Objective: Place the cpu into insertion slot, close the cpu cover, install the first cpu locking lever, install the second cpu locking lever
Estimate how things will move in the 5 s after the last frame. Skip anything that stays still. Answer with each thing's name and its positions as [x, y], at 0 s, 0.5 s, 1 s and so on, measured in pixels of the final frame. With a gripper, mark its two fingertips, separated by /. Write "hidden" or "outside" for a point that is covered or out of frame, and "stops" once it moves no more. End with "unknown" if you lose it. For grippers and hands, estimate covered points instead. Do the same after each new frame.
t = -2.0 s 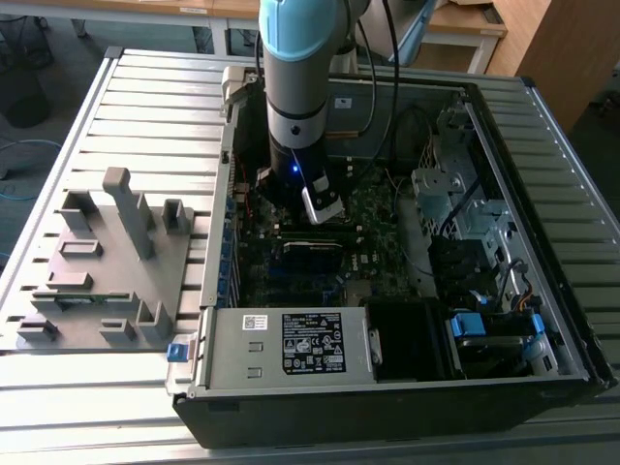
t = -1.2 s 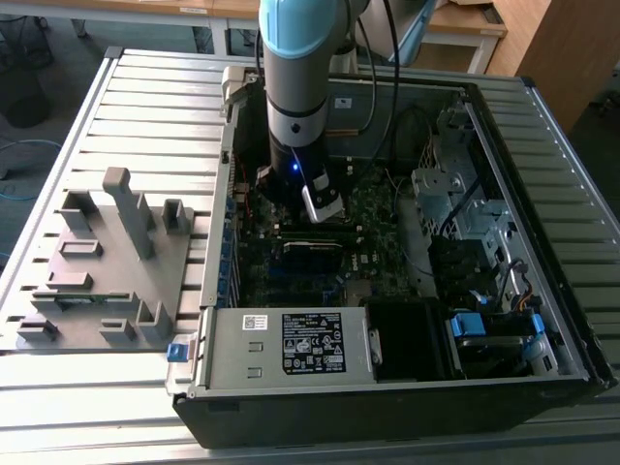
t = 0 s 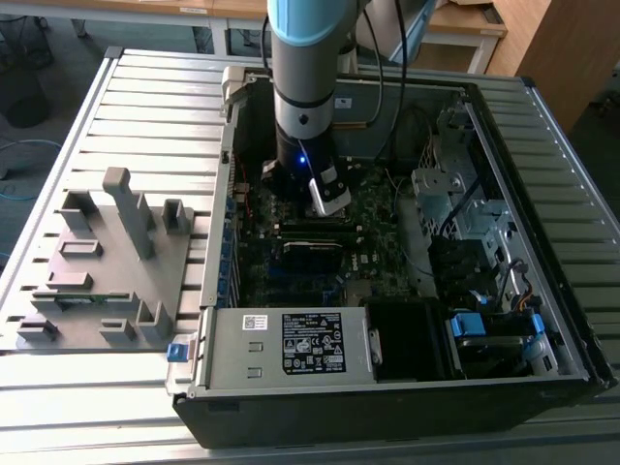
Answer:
black robot gripper: [299, 215]/[304, 215] [306, 215]/[311, 215] [311, 214]/[315, 214] [312, 210]/[317, 210] [314, 207]/[319, 207] [319, 206]/[324, 206] [322, 204]/[326, 204] [322, 201]/[326, 201] [322, 199]/[326, 199] stops

